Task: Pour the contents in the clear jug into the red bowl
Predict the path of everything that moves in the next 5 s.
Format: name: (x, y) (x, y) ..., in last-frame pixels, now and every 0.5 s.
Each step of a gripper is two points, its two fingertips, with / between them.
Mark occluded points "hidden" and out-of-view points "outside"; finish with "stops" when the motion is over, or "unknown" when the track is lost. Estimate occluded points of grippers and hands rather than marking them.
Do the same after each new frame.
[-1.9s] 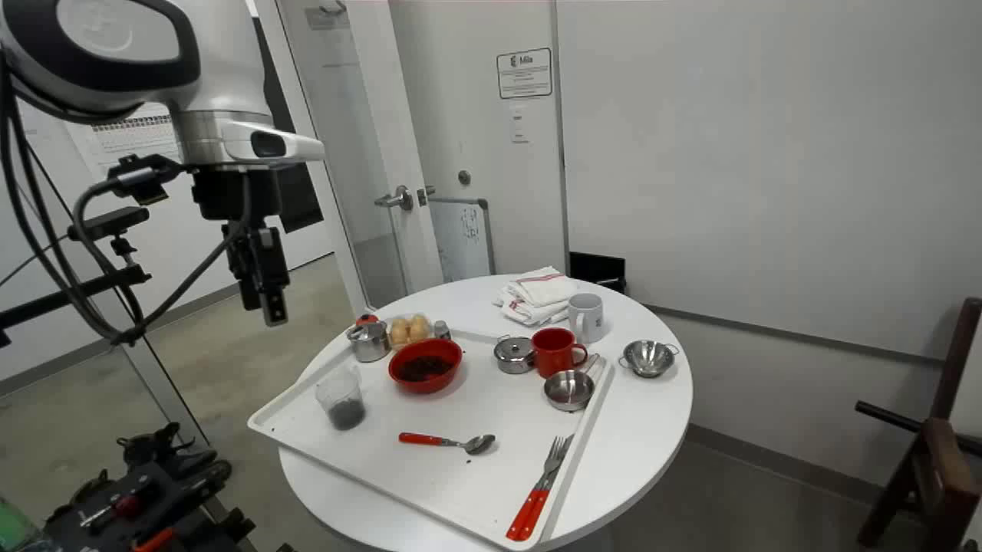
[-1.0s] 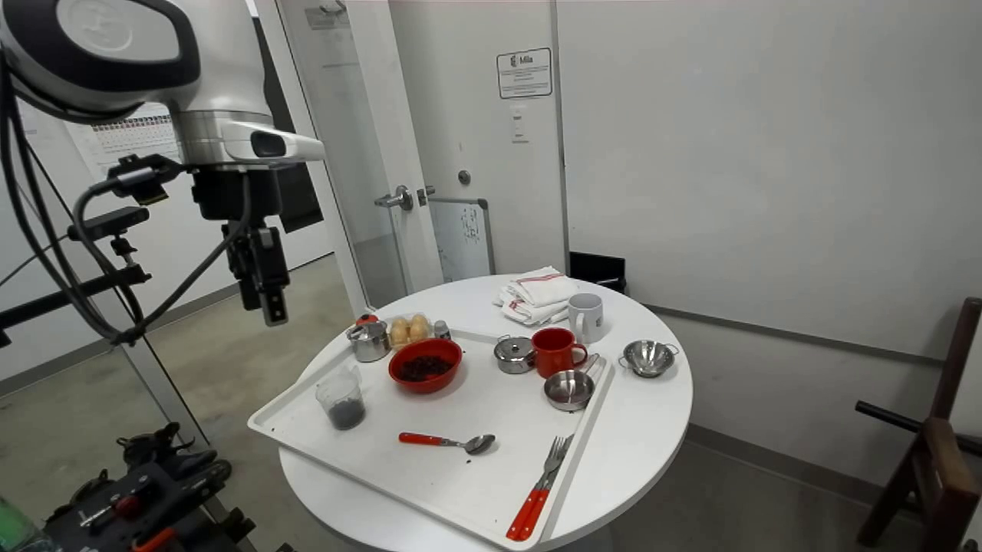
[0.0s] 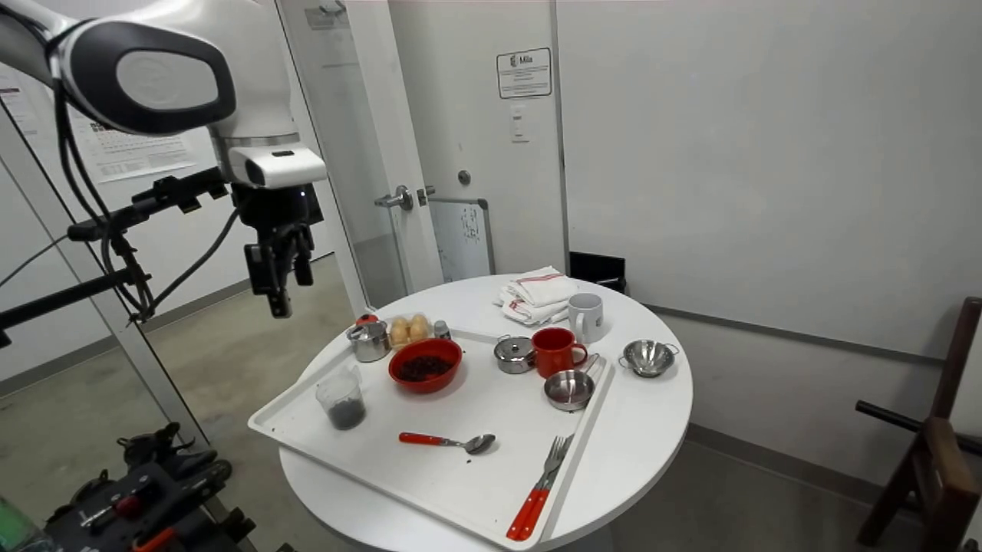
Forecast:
gripper: (289, 315)/(309, 286) (265, 285)/(296, 257) (260, 283)/(297, 254) (271, 311)/(320, 282) (281, 320)/(333, 297) (271, 290)/(322, 277) (269, 299)/(321, 290) (274, 309)/(322, 304) (272, 317)/(318, 304) (272, 323)/(318, 311) (289, 326)/(330, 324)

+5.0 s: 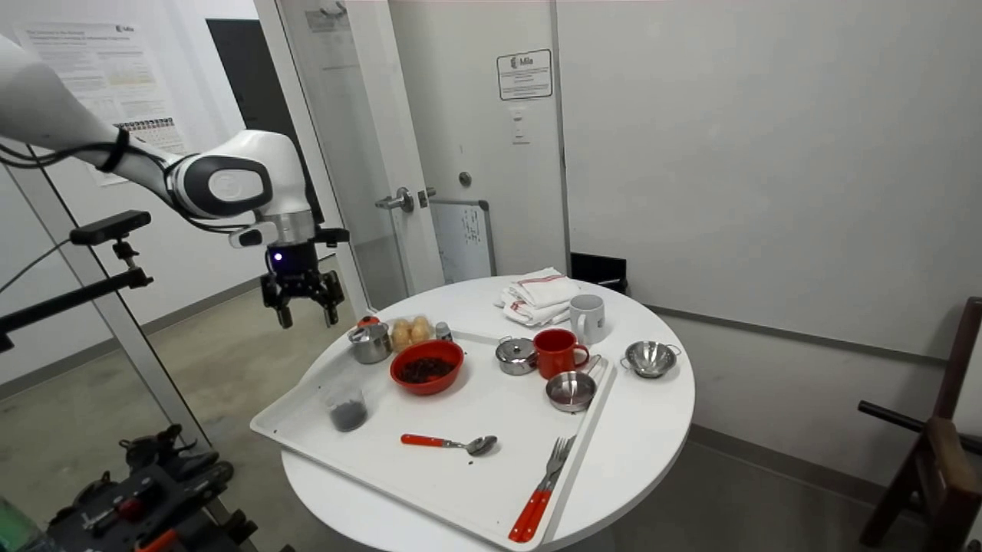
clear plastic jug: (341, 399) (341, 399) (341, 399) (341, 399) (337, 402) (332, 404) (329, 391) (332, 362) (359, 344) (377, 342) (382, 341)
gripper: (289, 326)/(330, 324) (309, 337)/(346, 340) (322, 355)/(357, 356) (329, 363)/(364, 363) (329, 377)/(354, 377) (334, 384)/(346, 383) (330, 369)/(342, 369) (329, 342)/(342, 342) (355, 323)/(369, 322) (365, 324)/(377, 323) (370, 327)/(381, 325)

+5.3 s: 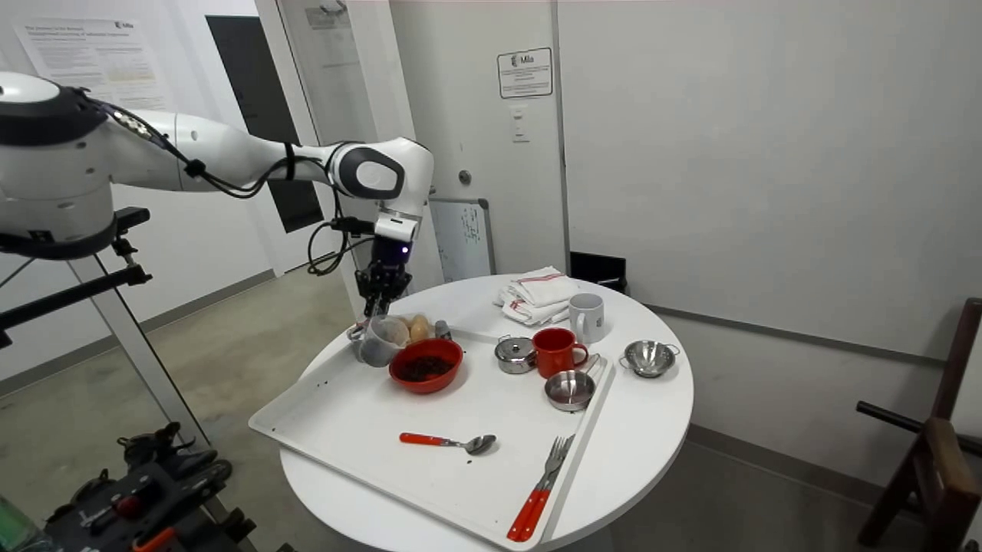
clear plastic jug: (382, 339) (383, 328) (384, 318) (388, 313) (387, 312) (386, 312) (380, 310) (372, 303) (379, 293) (381, 289) (383, 284)
gripper: (369, 320)/(378, 320) (366, 304)/(375, 304) (378, 297)/(386, 297) (382, 293)/(389, 292) (382, 293)/(389, 291) (378, 288)/(385, 286) (375, 292)/(382, 290) (367, 287)/(374, 285) (377, 276)/(385, 274) (380, 272)/(388, 268) (383, 270)/(391, 266)

